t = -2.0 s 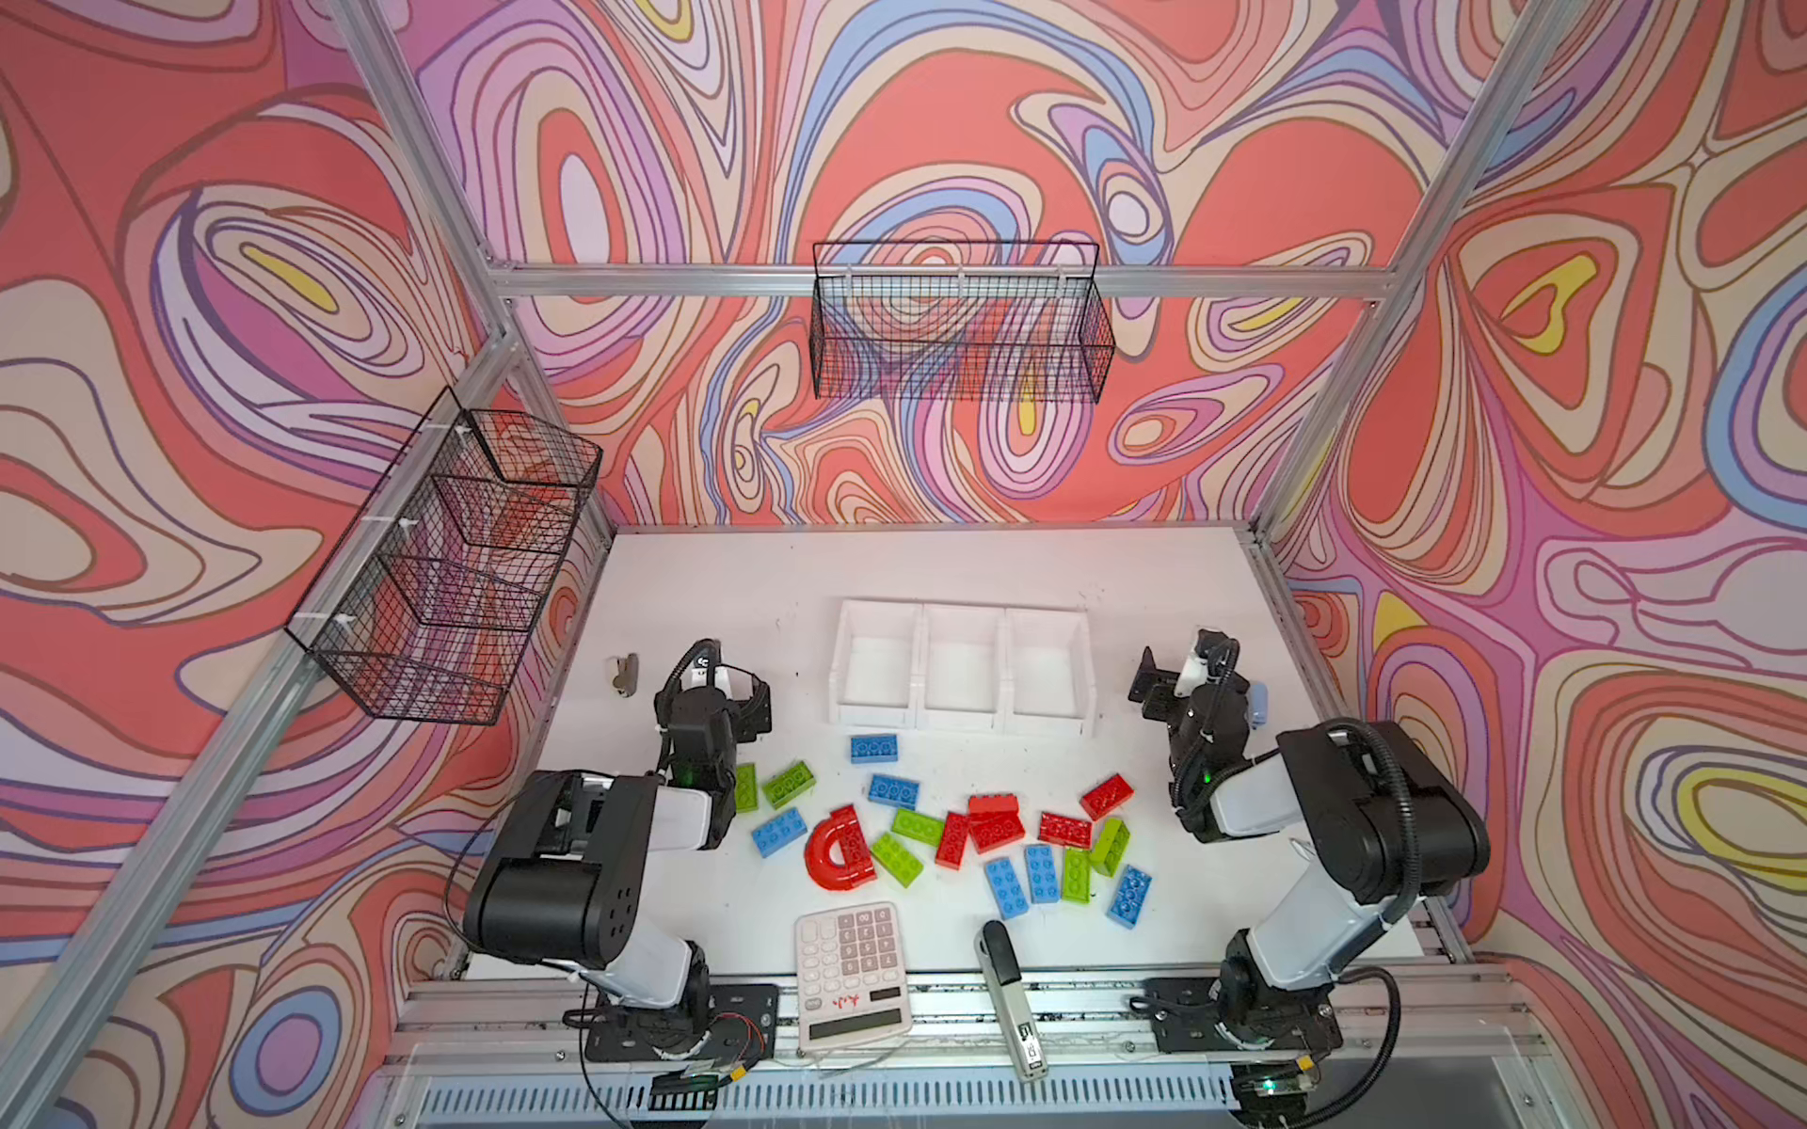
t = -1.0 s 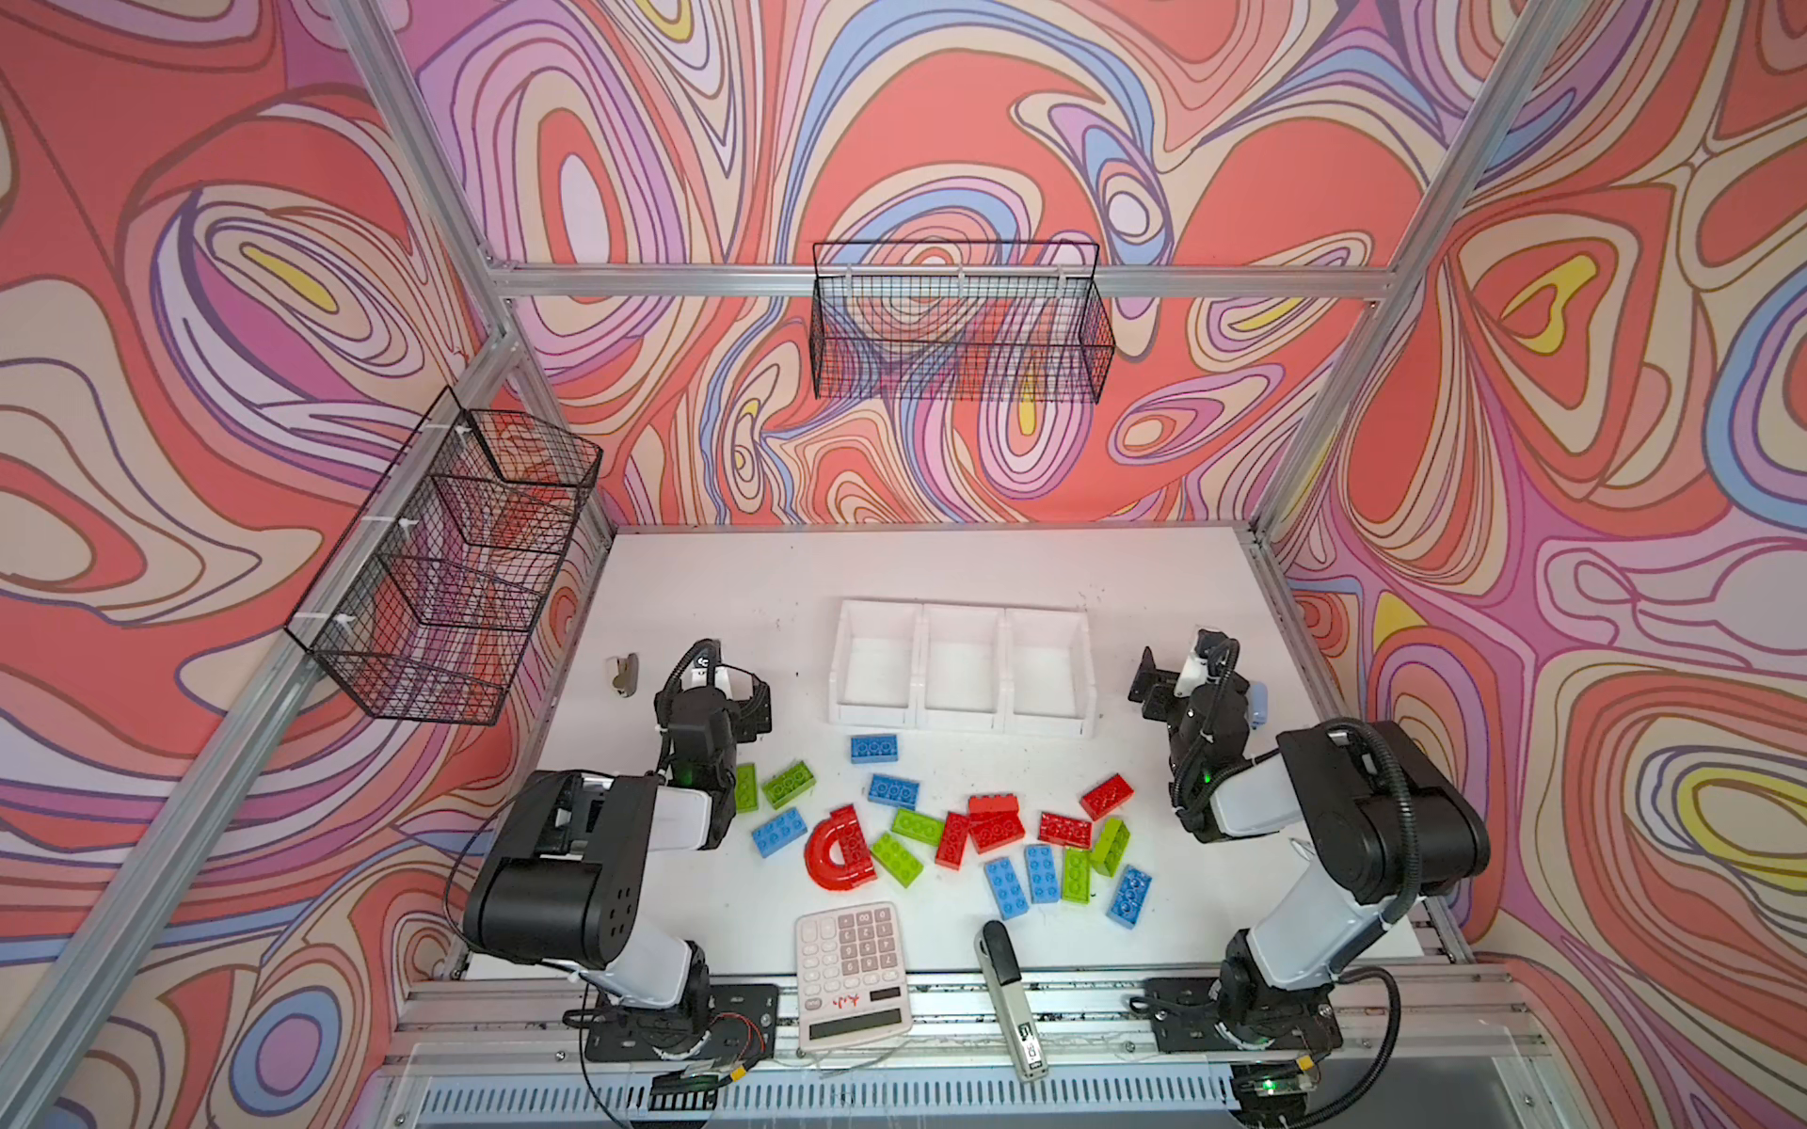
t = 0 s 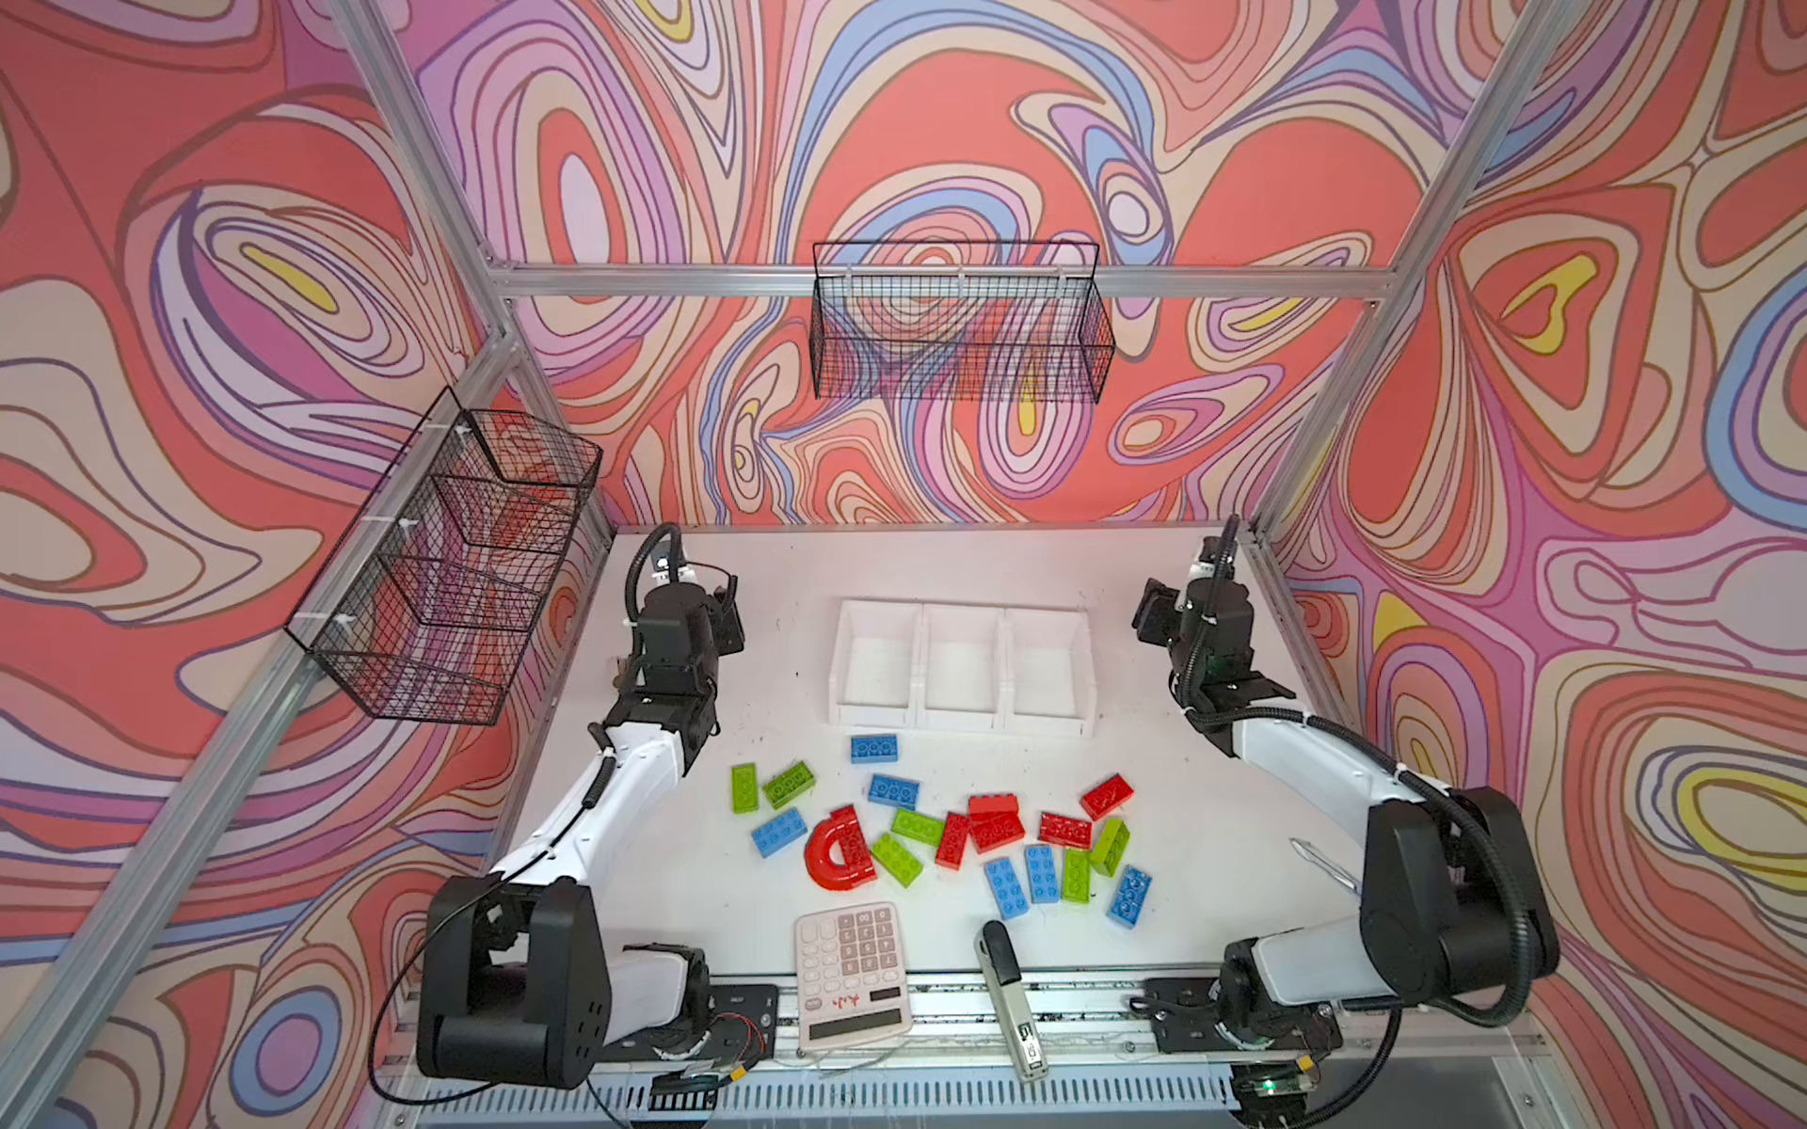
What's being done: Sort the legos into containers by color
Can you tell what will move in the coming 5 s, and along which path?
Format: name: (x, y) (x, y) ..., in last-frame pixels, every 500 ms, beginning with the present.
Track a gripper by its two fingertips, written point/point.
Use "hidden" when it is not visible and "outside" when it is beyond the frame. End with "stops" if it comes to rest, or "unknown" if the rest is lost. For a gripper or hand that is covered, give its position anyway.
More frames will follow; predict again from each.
red lego brick: (1107, 796) (1107, 796) (1107, 796) (1107, 796) (1104, 796) (1104, 791) (1077, 682) (1036, 644) (1033, 646) (1040, 648) (1048, 651)
robot's left gripper: (680, 601)/(724, 592) (770, 657)/(814, 651) (806, 659)/(844, 651) (826, 657)/(850, 651) (838, 644)/(846, 642) (842, 643)/(847, 641) (843, 642)/(848, 641) (846, 642)/(851, 641) (848, 642)/(854, 640) (857, 640)/(862, 639) (853, 645)/(873, 641)
robot's right gripper: (1148, 584)/(1194, 595) (1144, 699)/(1189, 723) (1130, 777)/(1171, 808) (1105, 778)/(1144, 810) (1093, 778)/(1124, 805) (1099, 780)/(1117, 796) (1075, 654)/(1093, 666) (1027, 623)/(1049, 631) (1027, 601)/(1067, 613) (1092, 632)/(1135, 636) (1103, 653)/(1124, 657)

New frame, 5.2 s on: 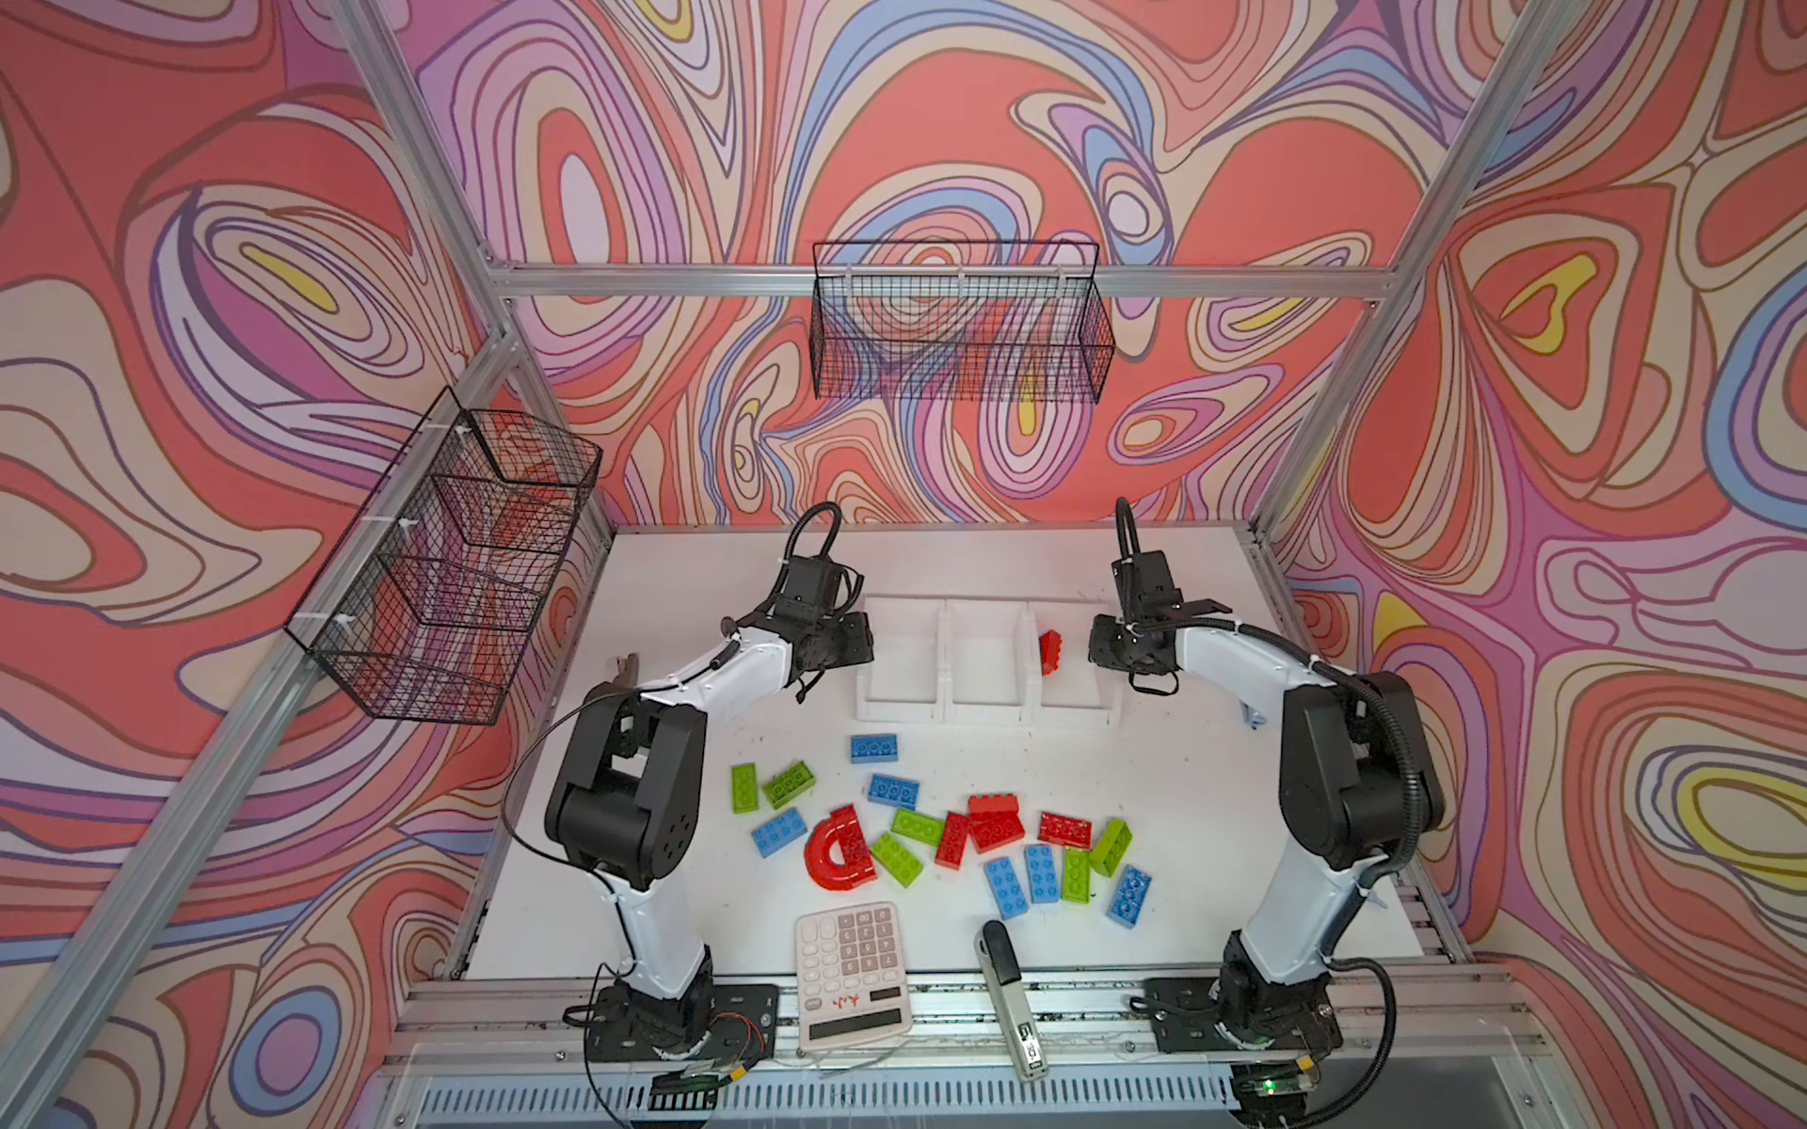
green lego brick: (745, 787) (745, 787) hidden (745, 790) (747, 777) (782, 694) (856, 650) (905, 644) stops
robot's left gripper: (840, 644)/(872, 638) (737, 733)/(779, 713) (714, 834)/(752, 807) (728, 805)/(764, 782) (741, 776)/(758, 766) (762, 665)/(781, 658) (887, 619)/(906, 616) (895, 613)/(933, 608) (814, 586)/(856, 576) (717, 685)/(759, 665) (720, 699)/(761, 678)
robot's right gripper: (1104, 650)/(1117, 653) (1096, 647)/(1126, 654) (1106, 592)/(1138, 602) (1102, 601)/(1133, 611) (1103, 602)/(1131, 612) (1101, 605)/(1128, 615) (1082, 646)/(1113, 656) (1046, 668)/(1081, 674) (934, 739)/(965, 719) (882, 802)/(910, 768) (882, 808)/(907, 776)

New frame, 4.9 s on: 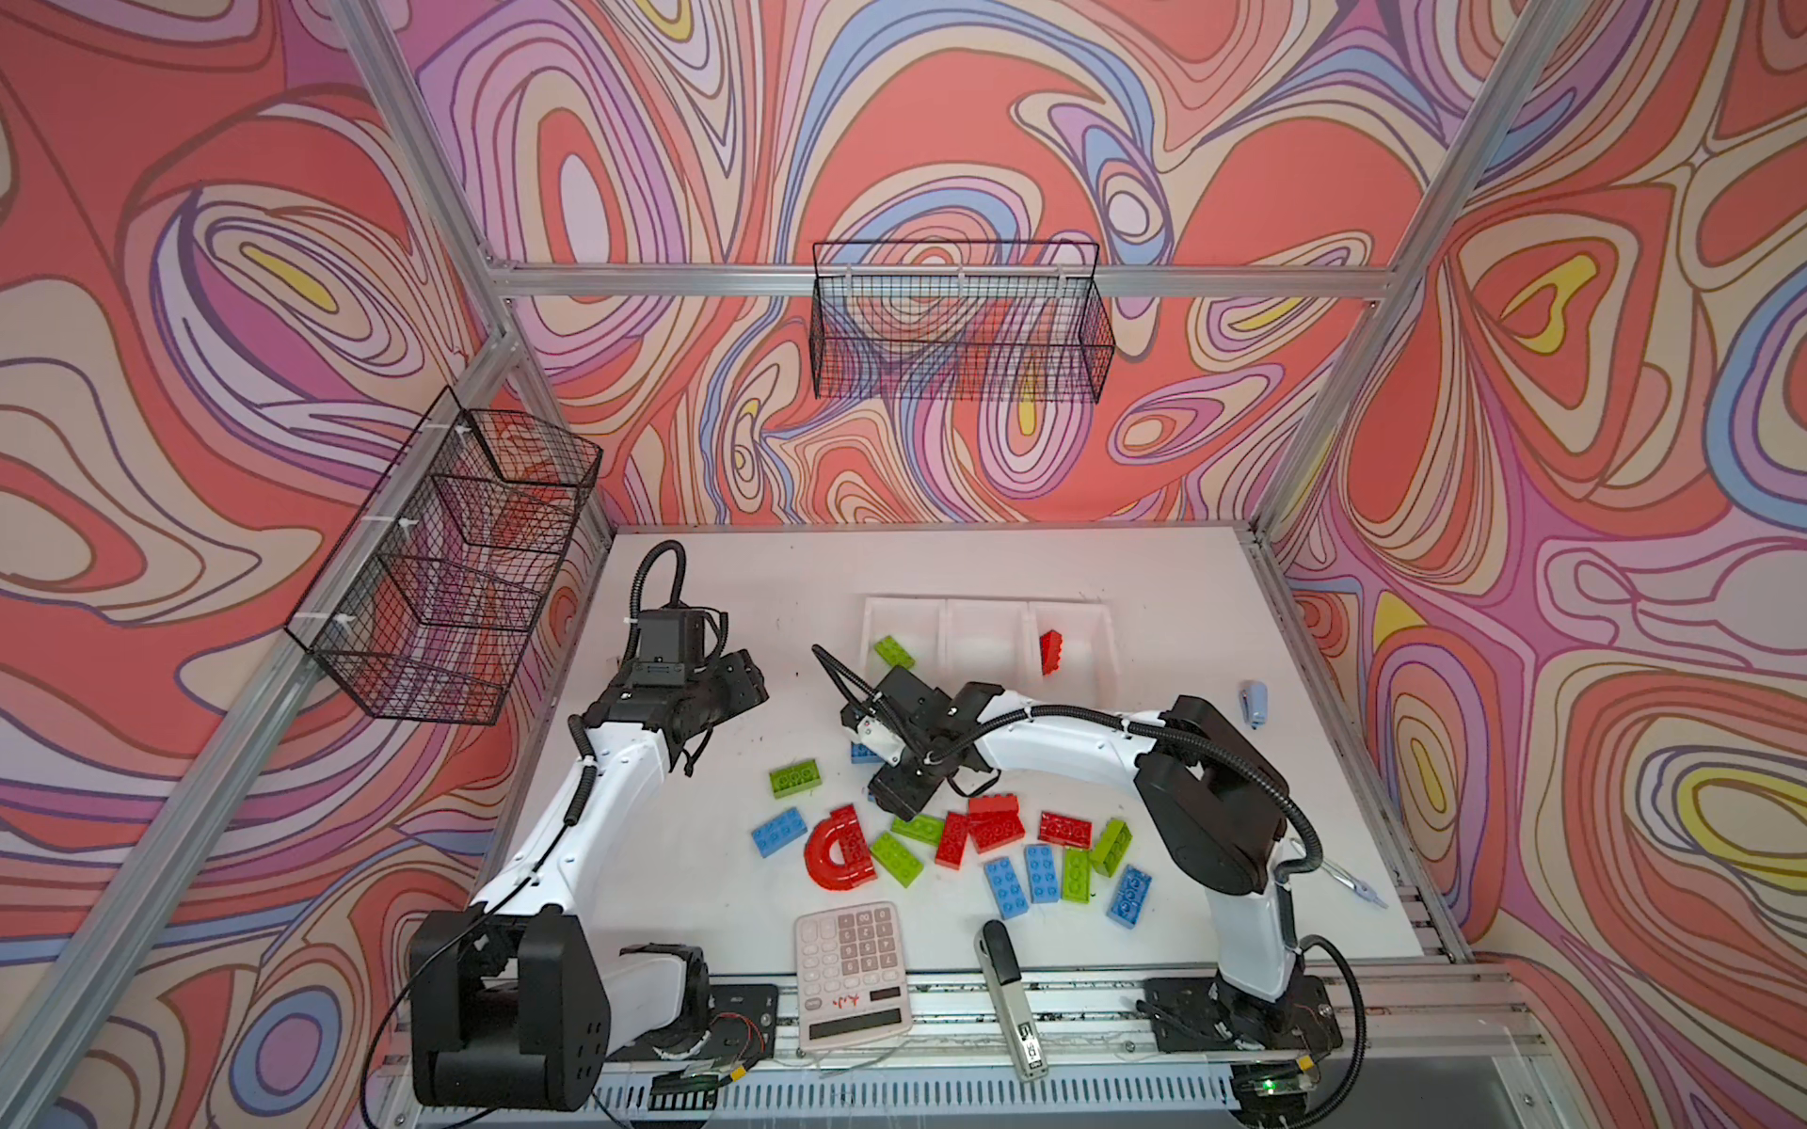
green lego brick: (793, 776) (793, 776) (793, 776) (793, 776) (793, 776) (793, 776) hidden hidden hidden hidden (906, 667)
robot's left gripper: (721, 696)/(761, 676) (720, 708)/(761, 688) (716, 733)/(760, 717) (727, 727)/(774, 725) (759, 735)/(801, 749) (778, 741)/(815, 772) (782, 752)/(809, 790) (787, 761)/(805, 789) (803, 756)/(815, 772) (854, 623)/(872, 634) (892, 625)/(925, 636)
robot's right gripper: (882, 806)/(908, 772) (885, 798)/(899, 780) (913, 742)/(928, 728) (981, 648)/(998, 644) (958, 643)/(988, 642) (1007, 609)/(1040, 611) (1020, 613)/(1053, 615) (1022, 617)/(1053, 620) (1030, 618)/(1059, 621) (1028, 681)/(1058, 681) (980, 780)/(1011, 763)

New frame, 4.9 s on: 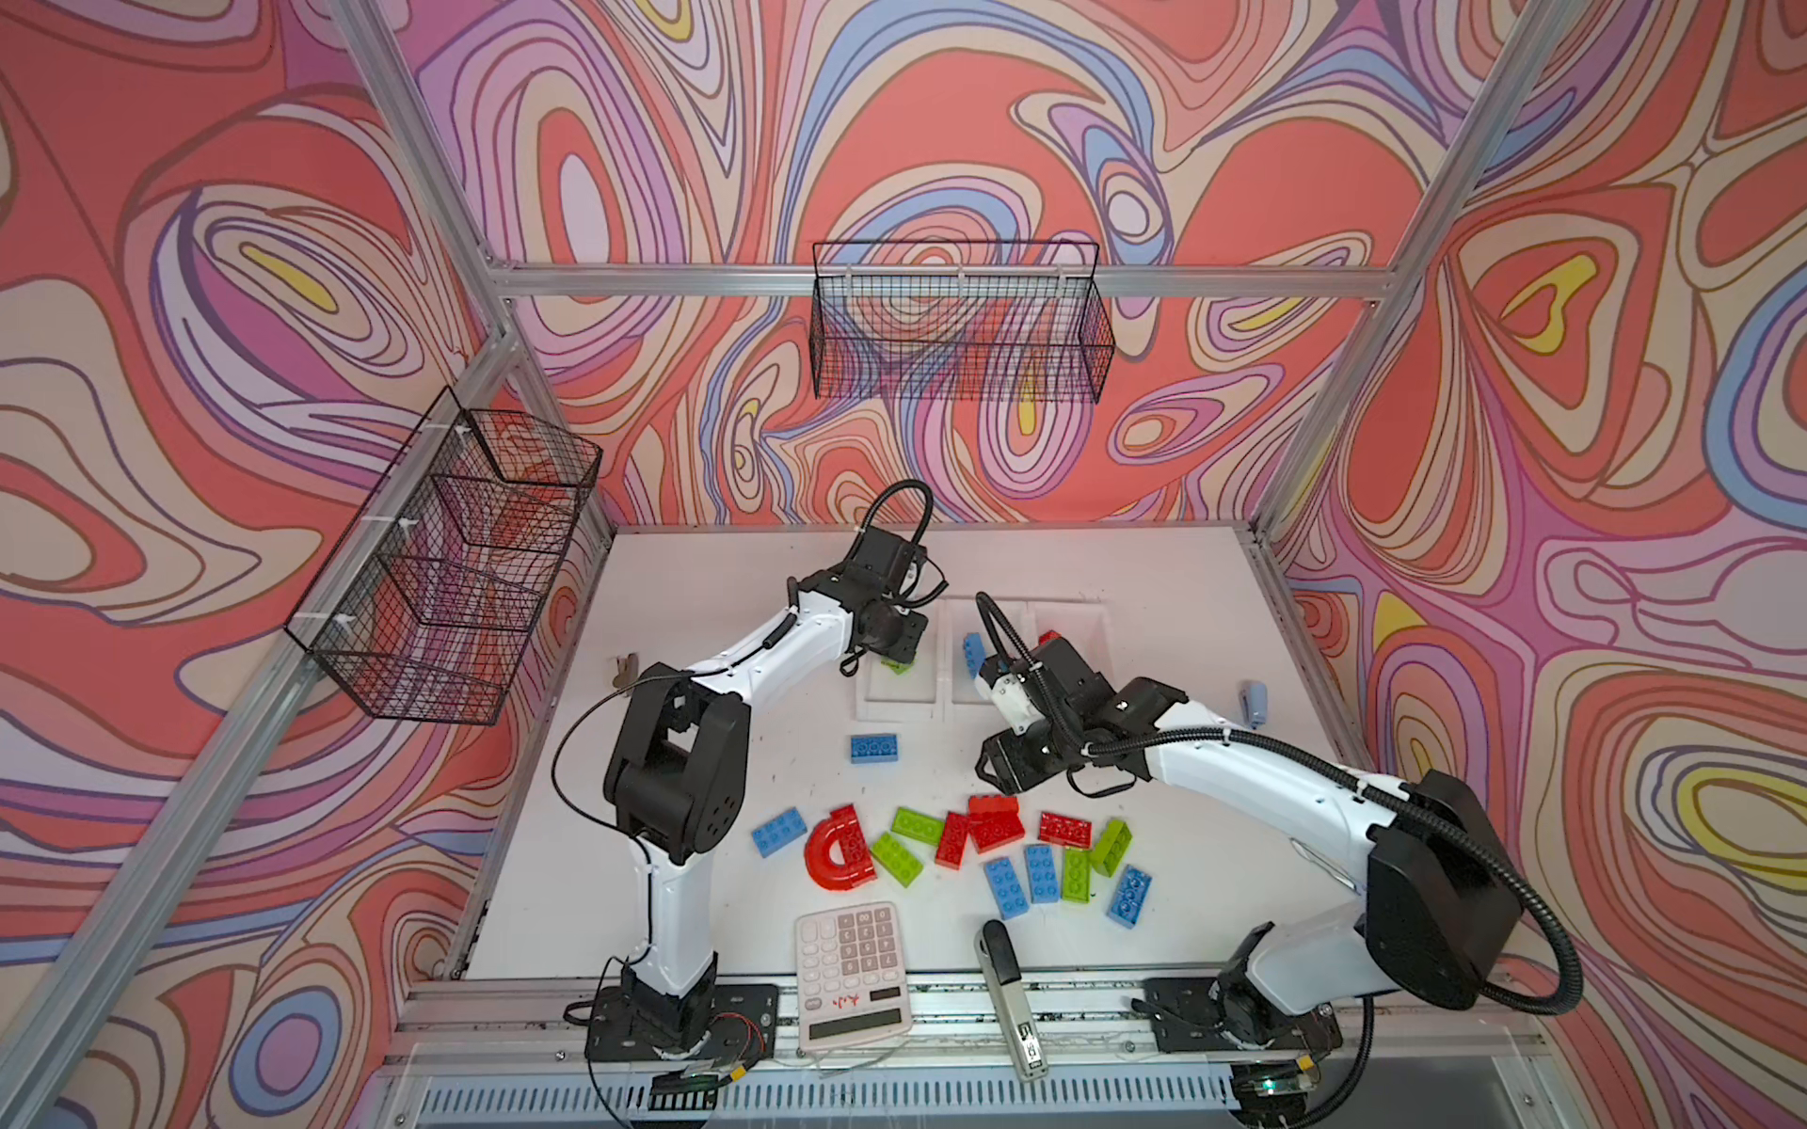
red lego brick: (991, 807) (990, 808) (988, 810) hidden hidden hidden (1068, 655) stops
robot's left gripper: (892, 631)/(917, 641) (871, 609)/(922, 623) (780, 623)/(838, 626) (781, 634)/(838, 636) (772, 671)/(827, 668) (765, 689)/(820, 679) (737, 753)/(793, 737) (740, 731)/(793, 758) (748, 803)/(779, 849) (764, 816)/(783, 847) (796, 762)/(809, 779)
robot's right gripper: (979, 772)/(1010, 757) (983, 810)/(1013, 786) (981, 818)/(1007, 791) (978, 812)/(995, 794) (995, 752)/(1006, 744) (1069, 658)/(1084, 658) (1059, 643)/(1094, 648) (1062, 617)/(1097, 623) (1058, 622)/(1092, 629) (1065, 625)/(1099, 631) (1072, 625)/(1106, 631)

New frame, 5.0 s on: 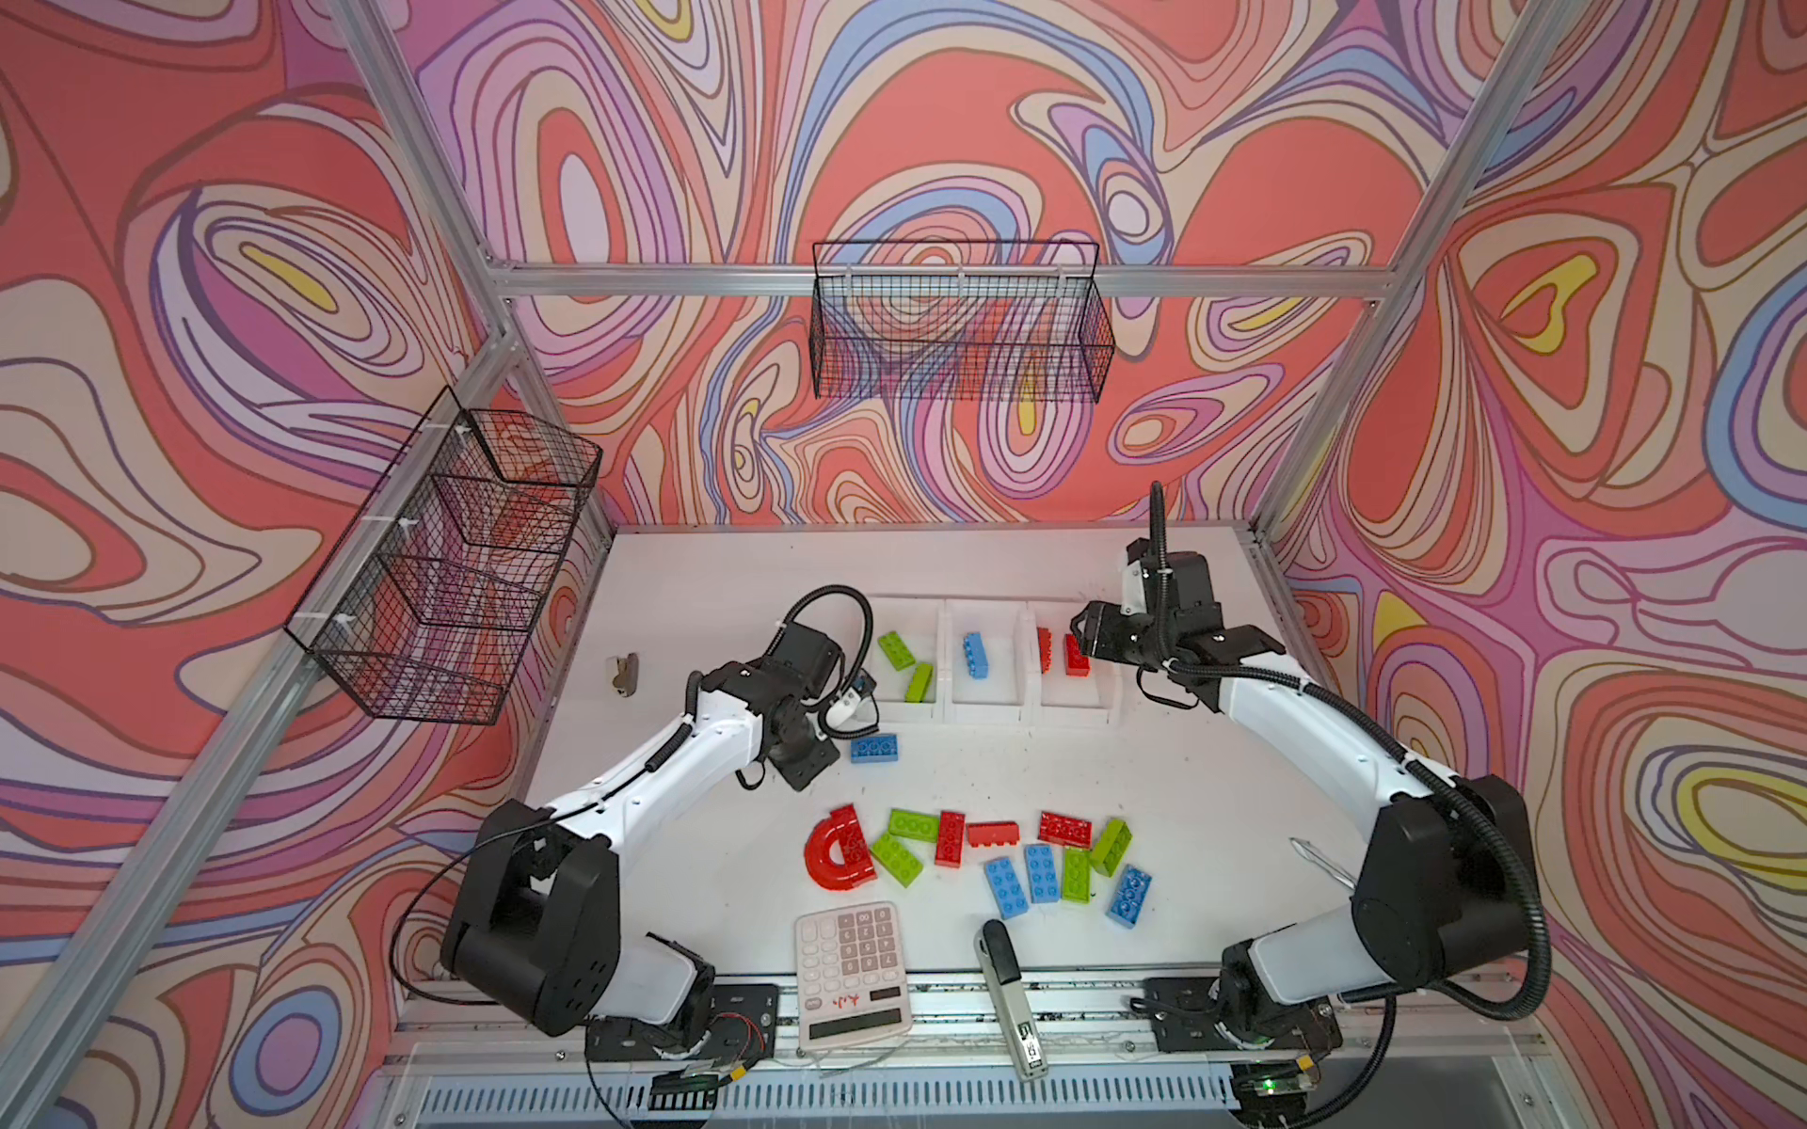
green lego brick: (1110, 844) (1110, 844) (1110, 844) (1110, 844) (1110, 844) (1112, 850) (1089, 754) (1026, 667) (933, 627) (908, 635) (914, 635)
robot's left gripper: (802, 748)/(815, 765) (948, 621)/(963, 635) (969, 591)/(1015, 622) (892, 573)/(944, 596) (809, 623)/(865, 631) (805, 622)/(861, 629) (802, 640)/(857, 646) (786, 691)/(842, 688) (768, 746)/(822, 736) (793, 783)/(844, 769) (828, 847)/(881, 827)
robot's right gripper: (1073, 624)/(1107, 630) (1076, 655)/(1110, 663) (1104, 726)/(1145, 741) (1111, 785)/(1154, 807) (1100, 823)/(1143, 846) (1101, 830)/(1128, 848) (1096, 776)/(1114, 790) (1004, 632)/(1023, 639) (921, 605)/(940, 610) (905, 604)/(939, 611) (974, 595)/(1009, 605)

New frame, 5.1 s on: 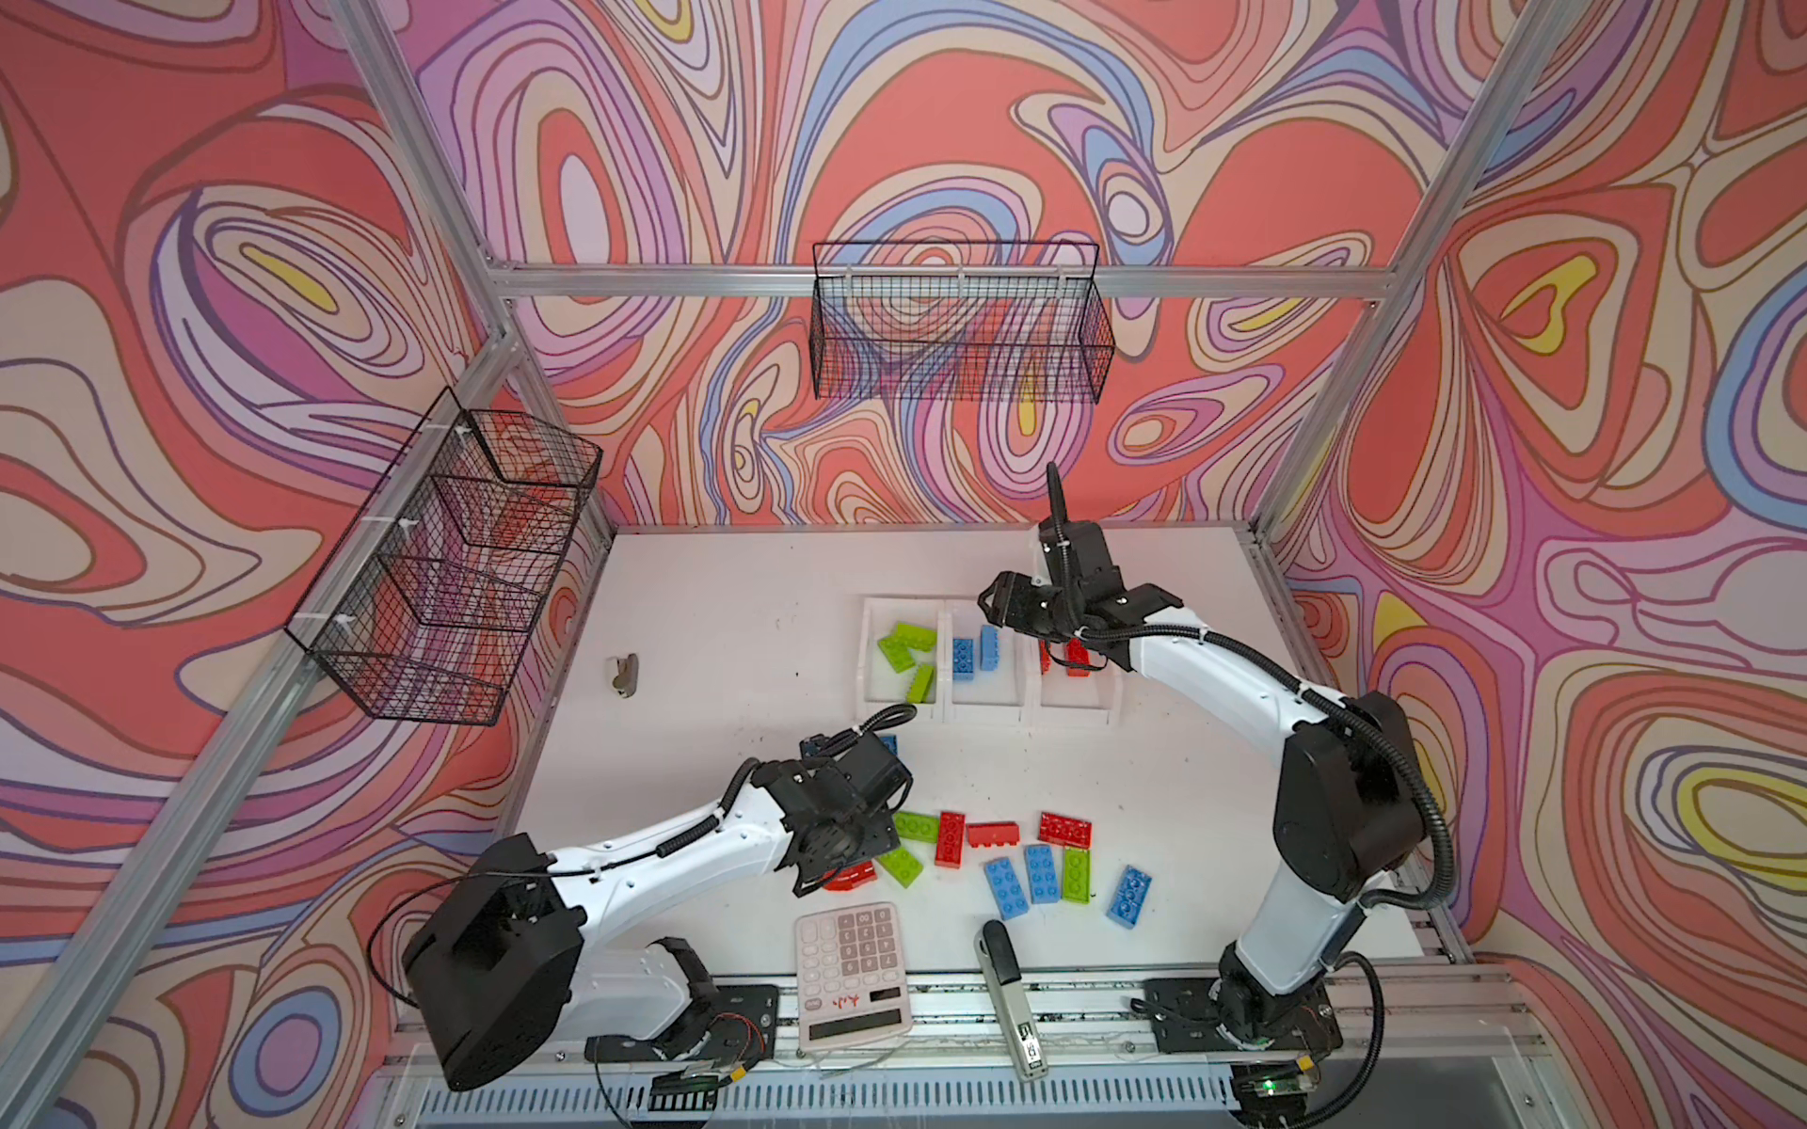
red arch lego piece: (839, 850) (839, 850) (847, 834) (881, 753) (998, 629) (1071, 618) (1072, 650) (1070, 669) stops
robot's left gripper: (830, 853)/(882, 832) (836, 855)/(877, 834) (844, 839)/(864, 827) (879, 728)/(901, 722) (1007, 624)/(1029, 624) (1094, 607)/(1113, 609) (1073, 610)/(1121, 616) (975, 548)/(1032, 556) (779, 625)/(851, 624) (694, 703)/(766, 682) (690, 714)/(760, 690)
robot's right gripper: (979, 599)/(1013, 610) (988, 607)/(1020, 618) (989, 607)/(1020, 619) (1048, 603)/(1079, 618) (1099, 640)/(1131, 659) (1141, 637)/(1174, 658) (1161, 614)/(1195, 636) (1100, 675)/(1139, 684) (952, 808)/(985, 782) (910, 829)/(934, 795) (904, 834)/(923, 803)

